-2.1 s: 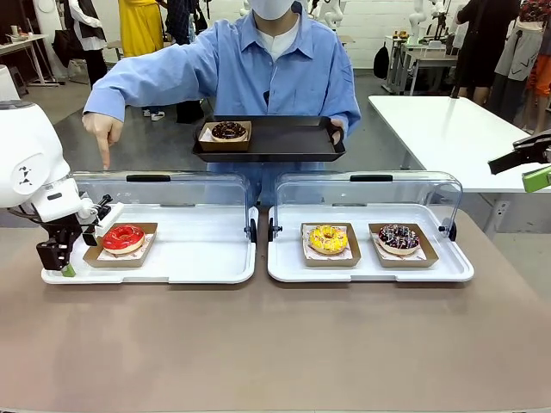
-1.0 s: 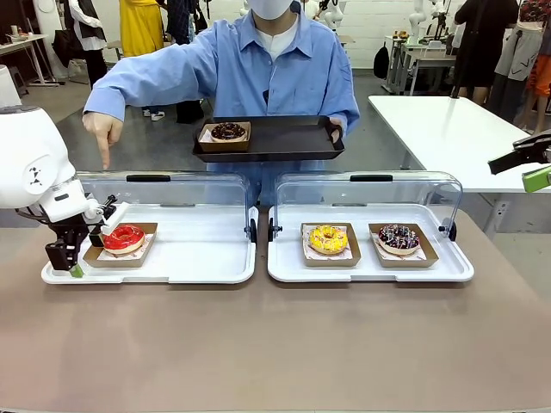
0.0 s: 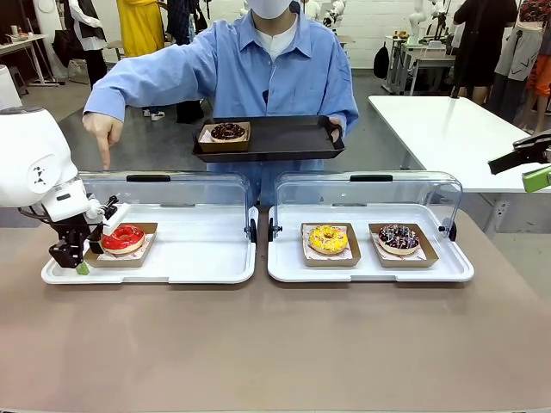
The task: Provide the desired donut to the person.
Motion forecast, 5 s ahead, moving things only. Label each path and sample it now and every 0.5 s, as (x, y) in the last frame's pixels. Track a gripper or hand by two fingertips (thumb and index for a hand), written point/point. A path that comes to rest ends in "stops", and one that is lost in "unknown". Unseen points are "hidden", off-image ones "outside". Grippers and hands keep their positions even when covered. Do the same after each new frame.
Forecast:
red glazed donut in paper box: (121, 244) (122, 245) (122, 245) (105, 239) (87, 233) (79, 194) (93, 162) (94, 163) (94, 163) (94, 163) (149, 147)
chocolate donut in paper box: (225, 136) (224, 136) (224, 137) (222, 136) (221, 136) (220, 133) (219, 133) (212, 132) (205, 146) (198, 159) (199, 158)
black serving tray: (269, 139) (268, 139) (268, 139) (266, 139) (264, 139) (264, 137) (263, 137) (258, 135) (254, 149) (250, 163) (250, 161)
hand on the left: (113, 144)/(107, 169) (114, 142)/(109, 166) (115, 140)/(111, 163) (156, 132)/(148, 150) (196, 124)/(185, 136) (204, 120)/(191, 132) (202, 120)/(189, 130) (194, 119)/(180, 130) (187, 129)/(173, 139) (181, 139)/(166, 148) (182, 137)/(167, 147)
hand on the right: (330, 120)/(334, 140) (330, 120)/(334, 140) (330, 120)/(334, 140) (329, 121)/(332, 141) (327, 122)/(331, 143) (327, 120)/(331, 141) (326, 120)/(330, 140) (325, 114)/(331, 137) (324, 128)/(333, 153) (323, 141)/(334, 169) (323, 139)/(335, 166)
robot's left gripper: (89, 268)/(94, 261) (90, 266)/(92, 264) (90, 265)/(90, 264) (84, 259)/(84, 258) (47, 247)/(47, 247) (30, 211)/(30, 210) (46, 173)/(47, 173) (47, 174)/(47, 174) (47, 174)/(47, 174) (47, 174)/(47, 174) (84, 152)/(84, 152)

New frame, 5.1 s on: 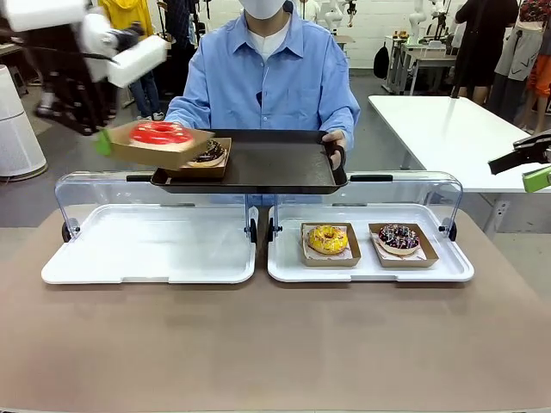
red glazed donut in paper box: (160, 144) (246, 151) (267, 133) (265, 140) (260, 148) (259, 151) (260, 151) (257, 149) (254, 147) (267, 135) (300, 126)
chocolate donut in paper box: (199, 157) (197, 157) (196, 157) (195, 157) (195, 155) (196, 155) (197, 154) (193, 153) (191, 150) (207, 137) (251, 130)
black serving tray: (251, 161) (250, 161) (249, 161) (248, 160) (248, 158) (250, 158) (251, 158) (247, 156) (244, 154) (258, 141) (293, 131)
hand on the left: (182, 137)/(167, 146) (181, 137)/(165, 146) (181, 138)/(165, 146) (181, 138)/(165, 146) (181, 136)/(164, 145) (182, 135)/(166, 145) (182, 135)/(167, 144) (178, 135)/(162, 144) (176, 134)/(160, 142) (189, 124)/(175, 135) (225, 122)/(221, 137)
hand on the right: (323, 139)/(335, 166) (323, 138)/(334, 165) (323, 138)/(334, 165) (323, 137)/(333, 164) (322, 135)/(332, 162) (323, 135)/(333, 161) (324, 134)/(335, 160) (321, 133)/(332, 158) (318, 132)/(329, 155) (322, 123)/(336, 141) (339, 114)/(353, 128)
robot's left gripper: (103, 151)/(103, 151) (202, 158)/(202, 157) (233, 142)/(233, 141) (237, 146)/(237, 146) (234, 159)/(237, 151) (233, 159)/(240, 146) (232, 160)/(242, 140) (230, 161)/(241, 140) (156, 140)/(182, 121) (49, 145)/(86, 122) (9, 163)/(48, 138)

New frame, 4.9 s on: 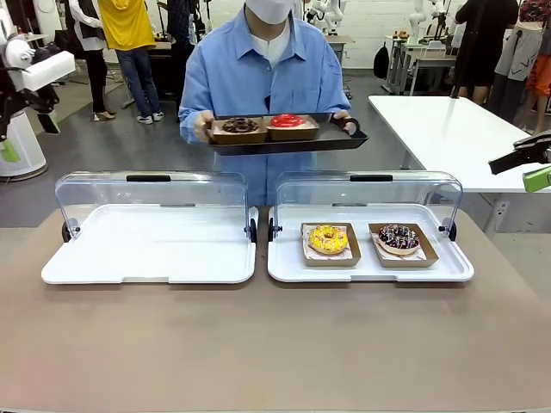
red glazed donut in paper box: (290, 127) (340, 120) (378, 109) (402, 107) (425, 112) (447, 120) (461, 132) (463, 140) stops
chocolate donut in paper box: (238, 130) (302, 128) (364, 121) (409, 119) (441, 123) (467, 130) (480, 144) (481, 152) stops
black serving tray: (283, 132) (333, 126) (375, 116) (406, 113) (431, 117) (455, 124) (469, 137) (470, 145) stops
hand on the left: (213, 122)/(207, 138) (272, 123)/(277, 135) (332, 119)/(345, 131) (386, 123)/(401, 131) (424, 129)/(436, 136) (457, 136)/(465, 143) (474, 148)/(478, 154) (475, 155)/(480, 161) stops
hand on the right: (334, 116)/(349, 132) (360, 104)/(373, 113) (366, 94)/(377, 96) (369, 92)/(380, 94) (387, 96)/(397, 99) (406, 103)/(417, 107) (424, 115)/(434, 119) (428, 122)/(437, 126) stops
robot's left gripper: (14, 160)/(54, 135) (4, 176)/(42, 151) (6, 176)/(43, 151) (6, 176)/(43, 151) (29, 165)/(61, 136) (30, 155)/(48, 124) (16, 173)/(42, 148) (15, 176)/(40, 153) stops

